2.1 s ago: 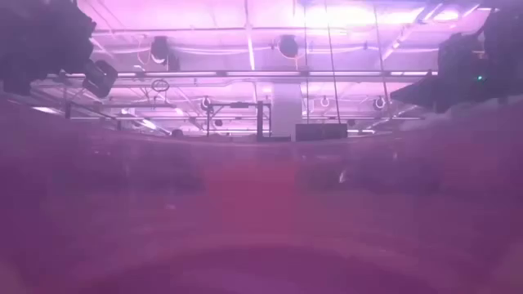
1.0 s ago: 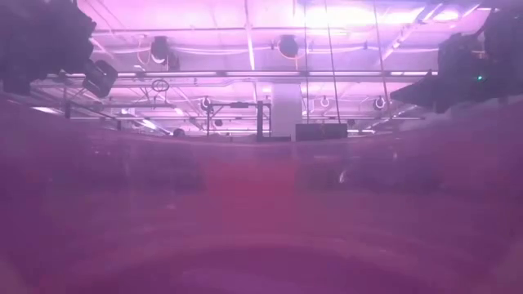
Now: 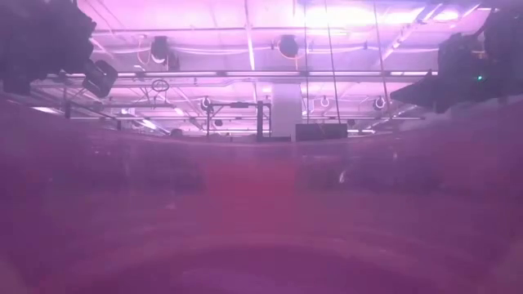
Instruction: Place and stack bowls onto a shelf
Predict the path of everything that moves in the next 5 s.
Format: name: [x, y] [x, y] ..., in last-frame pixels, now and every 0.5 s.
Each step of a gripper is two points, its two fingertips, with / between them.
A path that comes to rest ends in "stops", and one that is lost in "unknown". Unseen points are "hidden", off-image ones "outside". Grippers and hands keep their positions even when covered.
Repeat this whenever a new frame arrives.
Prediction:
robot's left gripper: [89, 25]/[86, 22] [90, 25]/[86, 22] [89, 25]/[85, 21] [65, 15]/[60, 11] [65, 15]/[60, 11] [64, 15]/[60, 11] [57, 12]/[52, 9] [56, 12]/[51, 8] [56, 12]/[51, 8] [56, 12]/[51, 8] outside
robot's right gripper: [394, 102]/[394, 102] [394, 91]/[394, 91] [400, 39]/[400, 40] [414, 38]/[413, 41] [452, 80]/[448, 84] [449, 106]/[442, 110] [446, 124]/[437, 128] [446, 136]/[436, 140] [466, 172]/[454, 175] [426, 172]/[425, 172] [336, 72]/[336, 72]

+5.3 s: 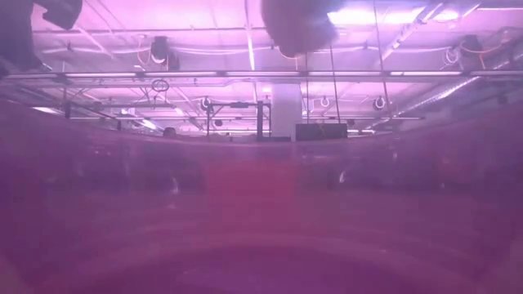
pink bowl: [297, 20] [227, 16] [203, 65] [208, 84] [209, 100] [210, 116] [211, 132] [205, 132] [210, 135] [213, 138] [213, 141]
robot's right gripper: [293, 19]/[293, 19] [230, 21]/[230, 21] [213, 70]/[213, 70] [221, 89]/[221, 89] [225, 114]/[225, 114] [225, 134]/[225, 134] [223, 135]/[223, 135] [220, 133]/[220, 133] [227, 135]/[227, 135] [228, 136]/[229, 136] [222, 125]/[225, 123]

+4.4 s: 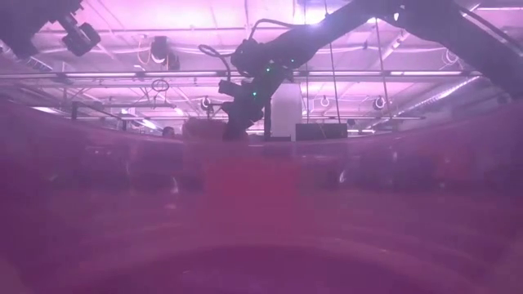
robot's left gripper: outside outside outside outside outside outside [134, 16]/[134, 15] [130, 28]/[131, 24] [102, 37]/[99, 27] [35, 94]/[24, 84] [51, 124]/[38, 118]
robot's right gripper: [228, 136]/[229, 136] [223, 131]/[226, 129] [224, 69]/[227, 68] [254, 0]/[257, 1] outside outside outside stops

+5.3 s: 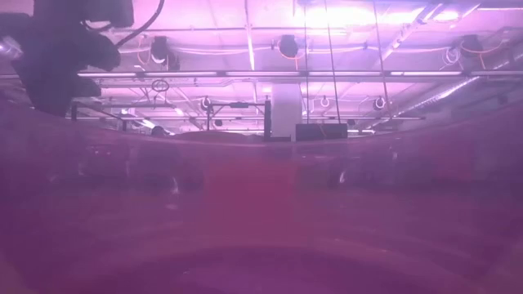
orange bowl: hidden hidden hidden hidden hidden hidden [140, 68] [190, 88] [215, 112] [208, 126] [208, 133]
robot's left gripper: [50, 125]/[39, 120] [30, 118]/[39, 111] [19, 137]/[30, 132] [6, 163]/[15, 160] [8, 158]/[9, 158] [103, 60]/[104, 60] [159, 58]/[160, 58] [218, 74]/[218, 74] [224, 104]/[224, 104] [215, 121]/[216, 120] [218, 101]/[221, 99]

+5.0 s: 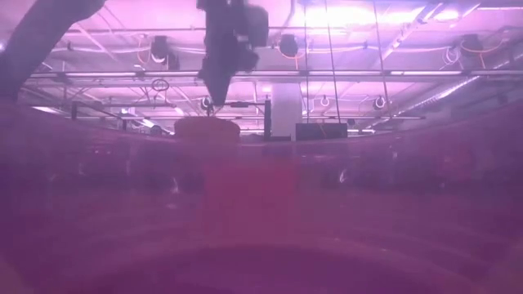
dark gray bowl: hidden hidden hidden hidden hidden hidden hidden [330, 73] [284, 65] [266, 61] [247, 57]
robot's left gripper: [218, 101]/[221, 99] [210, 18]/[214, 13] outside outside outside outside outside outside outside outside [170, 33]/[176, 30]
robot's right gripper: outside [342, 18]/[347, 19] [361, 94]/[367, 96] [376, 133]/[382, 136] [383, 154]/[389, 156] [386, 162]/[386, 162] [366, 109]/[366, 109] [317, 51]/[317, 51] [261, 53]/[261, 53] [238, 51]/[238, 51] [246, 39]/[246, 39]

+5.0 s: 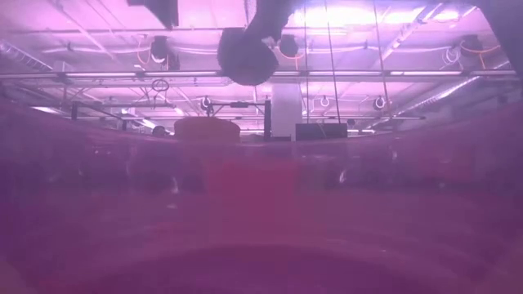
orange bowl: [208, 133] [208, 133] [208, 133] [217, 135] [221, 136] [226, 137] [230, 138] stops
dark gray bowl: [247, 57] [251, 50] [252, 49] [252, 50] [248, 69] [241, 94] [235, 119] [232, 129] stops
robot's left gripper: [170, 33]/[176, 30] [162, 88]/[168, 88] [164, 124]/[171, 124] [177, 134]/[184, 133] [181, 97]/[188, 93] [163, 73]/[171, 70] [164, 73]/[172, 69] [153, 66]/[160, 61] [81, 37]/[83, 26] outside outside
robot's right gripper: [246, 39]/[246, 39] [251, 32]/[251, 32] [252, 32]/[252, 32] [252, 33]/[252, 33] [244, 52]/[244, 52] [226, 90]/[226, 90] [231, 108]/[231, 109] [223, 72]/[223, 74] [243, 5]/[244, 8] outside outside

